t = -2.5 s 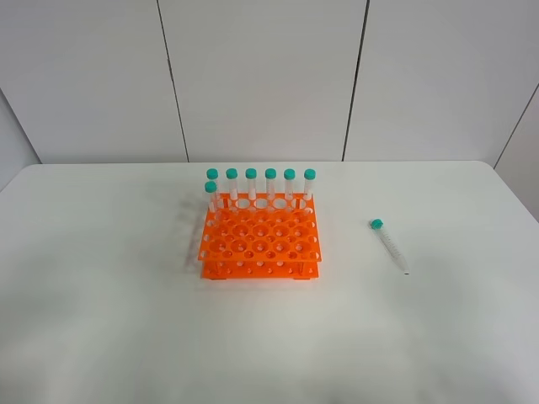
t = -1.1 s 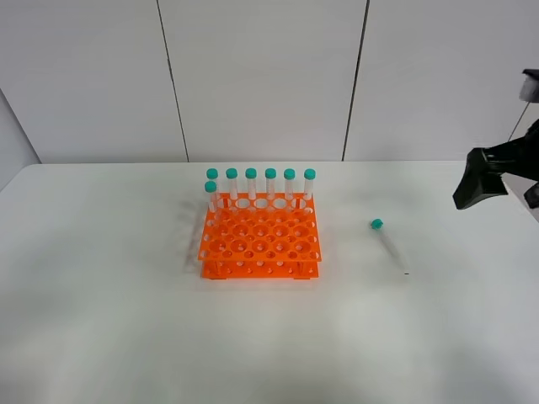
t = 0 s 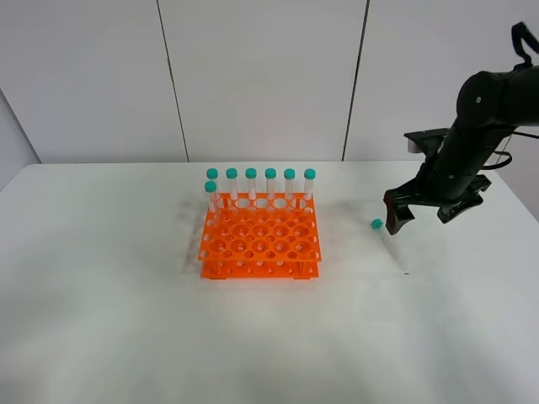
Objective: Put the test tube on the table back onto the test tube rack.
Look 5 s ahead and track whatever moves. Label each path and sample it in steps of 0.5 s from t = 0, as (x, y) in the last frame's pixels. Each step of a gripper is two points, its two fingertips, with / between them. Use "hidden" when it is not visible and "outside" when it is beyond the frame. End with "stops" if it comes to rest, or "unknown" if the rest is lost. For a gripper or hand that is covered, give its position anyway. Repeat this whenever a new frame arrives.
clear test tube with teal cap: (390, 245) (390, 245) (390, 245) (390, 245) (390, 245) (390, 245) (390, 245) (390, 245) (390, 245) (394, 243) (420, 176)
right gripper: (392, 233)/(443, 221) (378, 252)/(427, 244) (371, 246)/(419, 240) (374, 253)/(422, 246) (375, 255)/(422, 248) (375, 257)/(422, 248) (379, 257)/(426, 247) (378, 256)/(425, 247) (378, 261)/(425, 252) (394, 256)/(407, 252) (418, 193)/(427, 189)

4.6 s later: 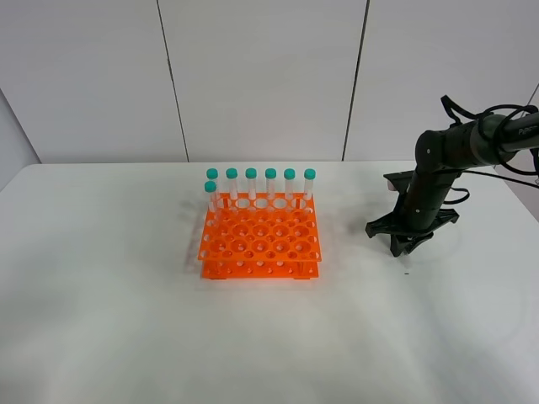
clear test tube with teal cap: (395, 243) (422, 171) (391, 186) (361, 201) (331, 210) (328, 196) (324, 203) (310, 209) (295, 214) (289, 219) (287, 224)
left gripper: outside outside outside outside outside (12, 160)/(1, 174) (133, 132)/(114, 153) (196, 146)/(172, 164) (252, 163)/(224, 179) (277, 168)/(248, 182) (288, 167)/(259, 181)
right gripper: (396, 256)/(405, 252) (419, 187)/(428, 184) (388, 203)/(397, 199) (358, 219)/(365, 214) (327, 229)/(334, 224) (322, 215)/(329, 210) (319, 221)/(325, 216) (305, 227)/(311, 222) (290, 233)/(296, 228) (284, 238)/(290, 233) (282, 243)/(288, 237)

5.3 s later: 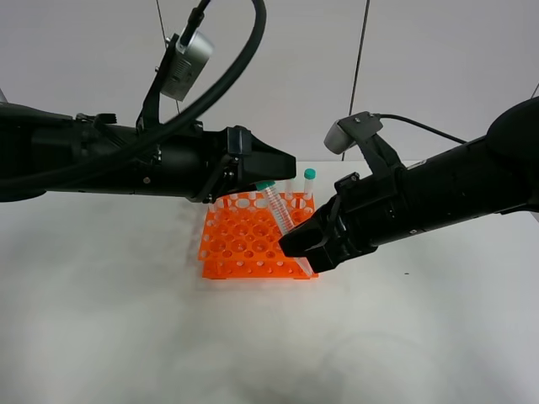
left gripper: (295, 167)/(264, 180) (294, 171)/(266, 182) (289, 173)/(272, 179) (285, 174)/(278, 177) stops
right gripper: (280, 246)/(286, 240) (278, 245)/(284, 239) (276, 244)/(282, 238) (276, 242)/(283, 236) (281, 235)/(287, 227) (285, 228)/(291, 218) (331, 213)/(356, 203) (402, 194)/(456, 185) (451, 190)/(525, 184) (498, 193)/(537, 190) (526, 307)/(537, 306)

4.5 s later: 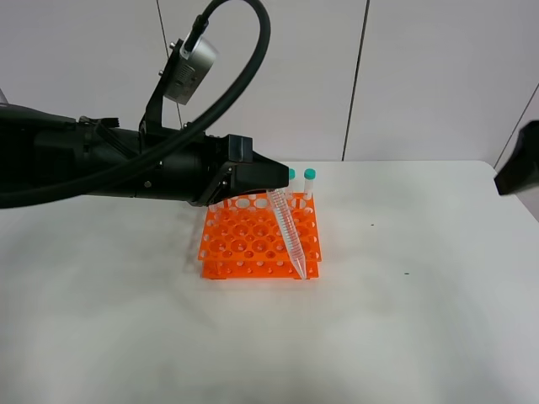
clear test tube with teal cap: (286, 228) (286, 228) (286, 228) (286, 228) (286, 228) (285, 231) (280, 200) (228, 167) (229, 133) (230, 149) (228, 174)
left gripper: (288, 176)/(281, 178) (288, 176)/(281, 178) (288, 176)/(281, 178) (288, 176)/(281, 178) (288, 176)/(281, 178) (286, 179)/(280, 181) (278, 146)/(272, 148) (236, 122)/(229, 119) (242, 135)/(240, 103) (247, 142)/(240, 117) (248, 146)/(236, 136)
right gripper: (500, 194)/(537, 190) (527, 311)/(537, 311) (536, 333)/(537, 333) outside outside outside outside outside outside outside outside

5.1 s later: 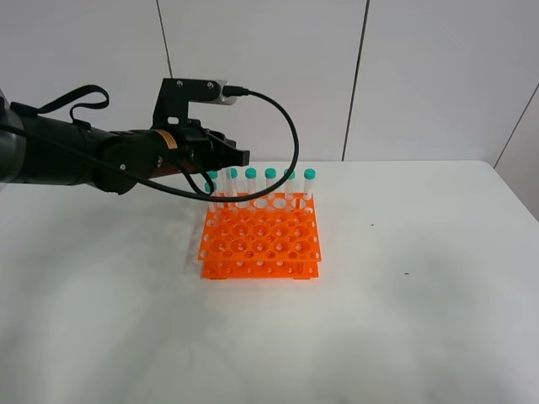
clear test tube with teal cap: (229, 185) (229, 188) (229, 199) (231, 203) (231, 206) stops
left gripper: (247, 158)/(235, 146) (245, 162)/(233, 146) (246, 176)/(234, 160) (247, 181)/(235, 165) (248, 187)/(236, 170) (250, 193)/(237, 176) (251, 199)/(238, 182) (250, 196)/(240, 179) (245, 169)/(237, 153) (219, 142)/(220, 125) (144, 167)/(164, 156)

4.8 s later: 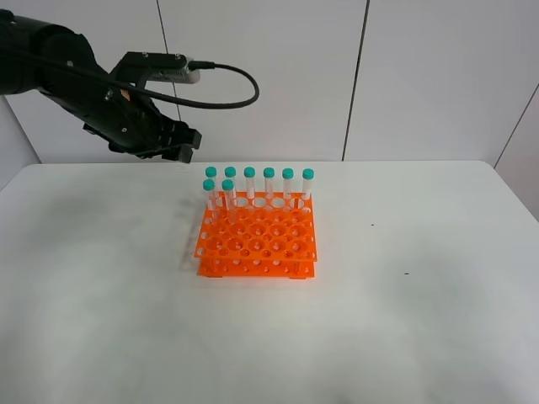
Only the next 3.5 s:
left gripper: (186, 160)/(196, 143) (54, 183)/(96, 182) (18, 220)/(62, 221) (0, 241)/(45, 242) outside outside outside outside

